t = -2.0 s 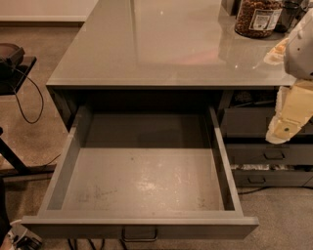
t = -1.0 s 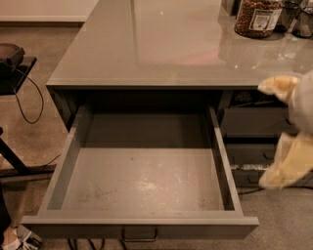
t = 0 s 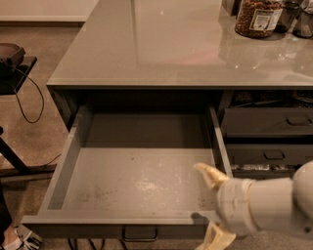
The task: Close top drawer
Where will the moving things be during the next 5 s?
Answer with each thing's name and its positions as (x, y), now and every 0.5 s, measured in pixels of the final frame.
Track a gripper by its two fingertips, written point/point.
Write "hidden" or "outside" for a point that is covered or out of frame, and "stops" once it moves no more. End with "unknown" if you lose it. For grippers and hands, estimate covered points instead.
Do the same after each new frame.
grey drawer with metal handle: (143, 173) (143, 173) (143, 173) (143, 173) (143, 173) (143, 173) (143, 173) (143, 173) (143, 172) (143, 166) (144, 161)
robot gripper with yellow fingers: (195, 166)/(196, 248) (205, 190)/(206, 248) (219, 205)/(218, 248) (218, 220)/(218, 248) (211, 237)/(213, 248) (200, 236)/(201, 248) (186, 246)/(191, 248) (184, 246)/(188, 248) (182, 245)/(184, 248) (182, 239)/(184, 244) (183, 231)/(185, 236)

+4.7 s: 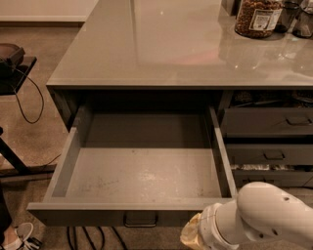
grey drawer with metal handle: (143, 166) (144, 158) stops
robot gripper with yellow fingers: (181, 237)/(183, 242) (184, 229)/(186, 233) (185, 220)/(187, 226) (185, 206)/(187, 212) (186, 180)/(187, 185) (189, 165)/(190, 169) (199, 171)/(200, 175) (201, 201)/(203, 205) (198, 214)/(199, 218) (195, 212)/(197, 216) (192, 211)/(194, 214)

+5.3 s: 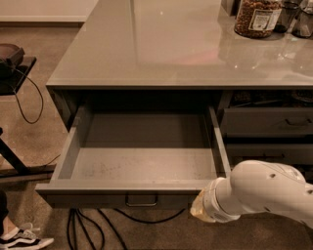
grey drawer with metal handle: (144, 156) (144, 152) (144, 149) (145, 141) (145, 133) (146, 132) (146, 131) (146, 129) (146, 126) stops
robot gripper with yellow fingers: (191, 209)/(193, 213) (185, 198)/(186, 202) (179, 187)/(180, 191) (179, 180)/(180, 184) (176, 166)/(178, 169) (177, 160)/(179, 164) (178, 155)/(179, 158) (182, 151)/(183, 154) (188, 145)/(189, 148) (187, 144)/(188, 147) (185, 140)/(187, 144)

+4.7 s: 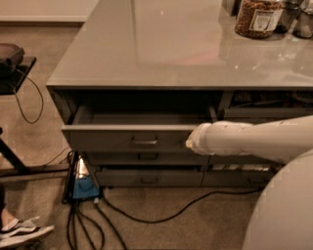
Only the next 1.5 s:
robot gripper with yellow fingers: (186, 143)/(187, 146) (185, 139)/(187, 142) (186, 138)/(187, 141) (189, 132)/(184, 146)

